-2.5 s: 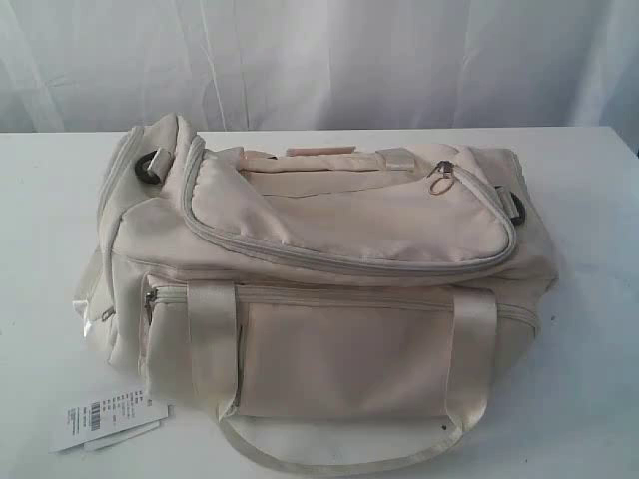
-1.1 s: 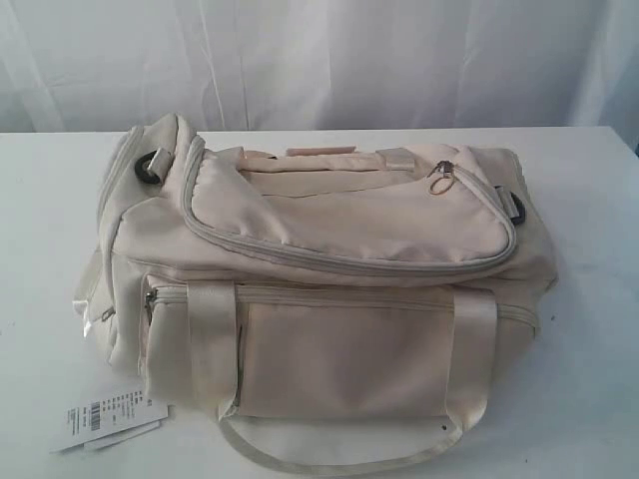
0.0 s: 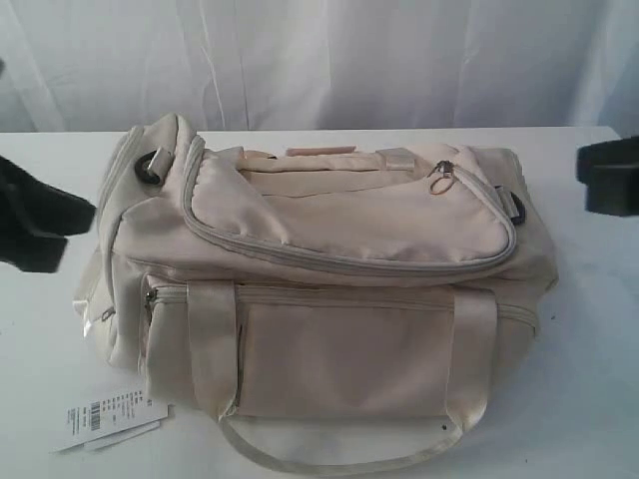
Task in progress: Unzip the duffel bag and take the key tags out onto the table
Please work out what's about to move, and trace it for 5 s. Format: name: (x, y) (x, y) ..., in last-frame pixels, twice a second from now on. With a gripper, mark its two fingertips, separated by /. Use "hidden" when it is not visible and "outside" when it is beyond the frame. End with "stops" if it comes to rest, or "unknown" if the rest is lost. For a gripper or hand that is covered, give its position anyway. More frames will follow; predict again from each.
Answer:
robot's left gripper: (64, 132)/(68, 133) (182, 194)/(185, 197) (182, 195)/(186, 198) (182, 194)/(186, 197) (185, 194)/(188, 197) stops
robot's right gripper: (581, 169)/(581, 169) (411, 130)/(411, 130) (393, 184)/(437, 173) (415, 189)/(461, 177) (420, 217)/(459, 207) (449, 214)/(455, 213) (419, 204)/(463, 198) (415, 228)/(458, 223) (425, 219)/(454, 217) (445, 186)/(476, 181) (480, 197)/(494, 194)

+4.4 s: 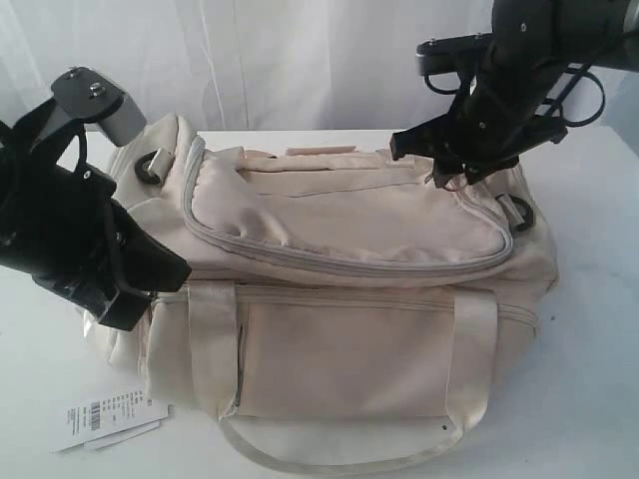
robot's right gripper: (435, 184)/(466, 181) (466, 194)/(497, 187) (495, 195)/(497, 195) (404, 191)/(450, 191) (394, 219)/(442, 226) (416, 235)/(445, 238) (455, 197)/(487, 194) (491, 203)/(525, 195) (519, 214)/(558, 205) (521, 251)/(561, 244) (488, 298)/(525, 292)

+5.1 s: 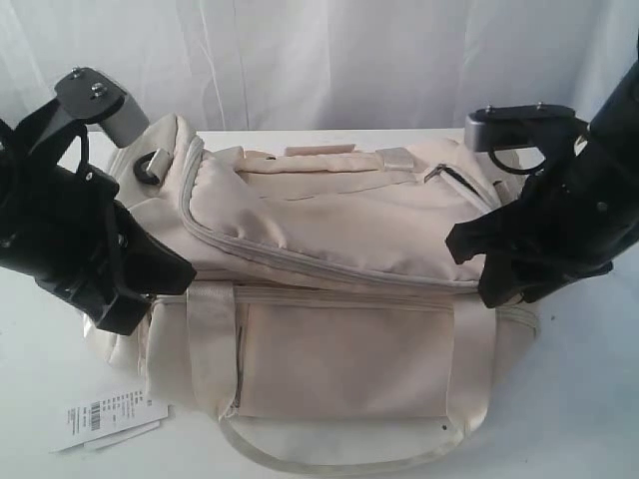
robot's left gripper: (189, 201)/(192, 204) (189, 201)/(192, 204) (189, 202)/(192, 204) (190, 202)/(193, 205) (191, 202)/(194, 205) (191, 202)/(194, 205) (193, 209)/(196, 211) (108, 152)/(111, 155) (105, 153)/(109, 156) stops
robot's right gripper: (481, 304)/(517, 299) (449, 316)/(483, 312) (473, 343)/(507, 336) (449, 342)/(482, 338) (413, 361)/(444, 358) (375, 332)/(405, 334) (324, 328)/(354, 327) (259, 311)/(292, 309) (154, 296)/(192, 291) (117, 244)/(155, 244) (105, 202)/(142, 204)

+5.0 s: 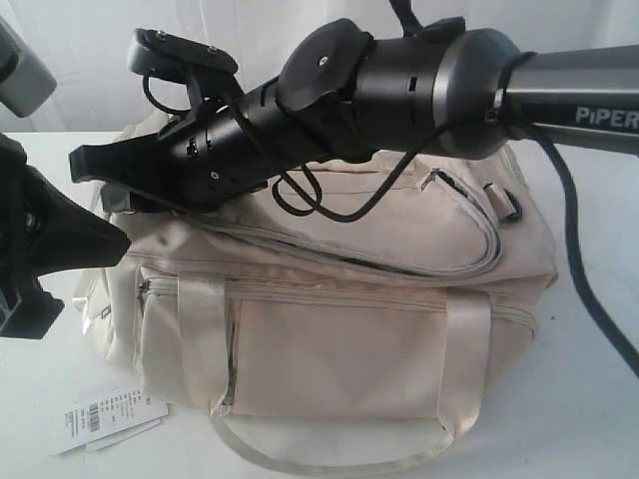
robot's left gripper: (105, 158)/(108, 161) (105, 158)/(108, 161) (105, 158)/(108, 161) (104, 158)/(107, 161) (73, 142)/(77, 145) (93, 104)/(97, 106) (198, 88)/(204, 91) (160, 74)/(211, 95) (193, 109)/(208, 115) (180, 53)/(185, 55) (161, 23)/(167, 25)
robot's right gripper: (105, 202)/(142, 204) (123, 177)/(158, 180) (144, 148)/(179, 153) (140, 164)/(174, 166) (167, 140)/(223, 119) (269, 263)/(306, 219) (273, 270)/(307, 224) (270, 271)/(306, 226) (270, 271)/(306, 226) (267, 265)/(304, 221) (256, 265)/(292, 223)

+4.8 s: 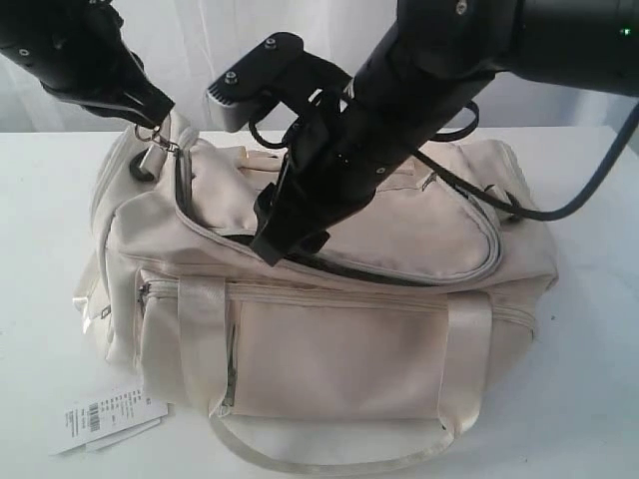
robot's left gripper: (163, 26)/(169, 29) (155, 15)/(161, 18) (170, 5)/(176, 7) outside (201, 13)/(215, 19) outside (57, 87)/(61, 89) (89, 159)/(92, 161) stops
robot's right gripper: (260, 252)/(298, 209) (257, 278)/(288, 241) (275, 270)/(276, 268) (276, 273)/(278, 272) (278, 278)/(280, 276) (279, 280)/(281, 278) (272, 295)/(295, 271) (285, 262)/(310, 236) (295, 278)/(319, 252) stops

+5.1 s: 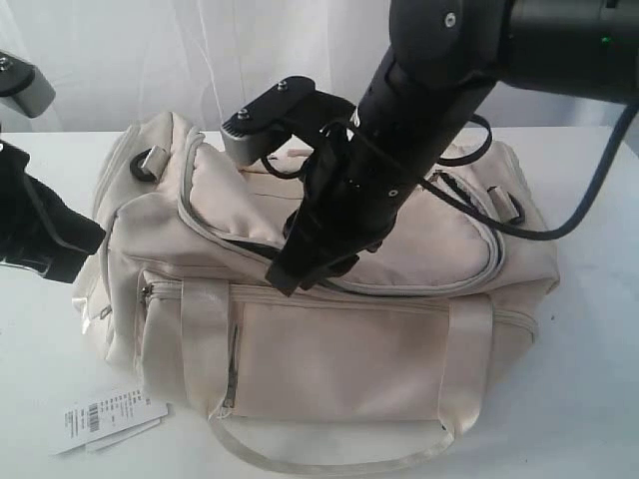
beige duffel bag: (316, 278) (316, 278) (316, 274) stops
robot's right gripper: (292, 284)/(315, 258) (295, 275)/(314, 255) (313, 211)/(315, 209) (312, 74)/(313, 72) (335, 59)/(354, 46) (336, 43)/(384, 10) (367, 40)/(432, 3) (323, 107)/(324, 107) (442, 155)/(442, 155) (338, 131)/(338, 131) (336, 178)/(336, 178)

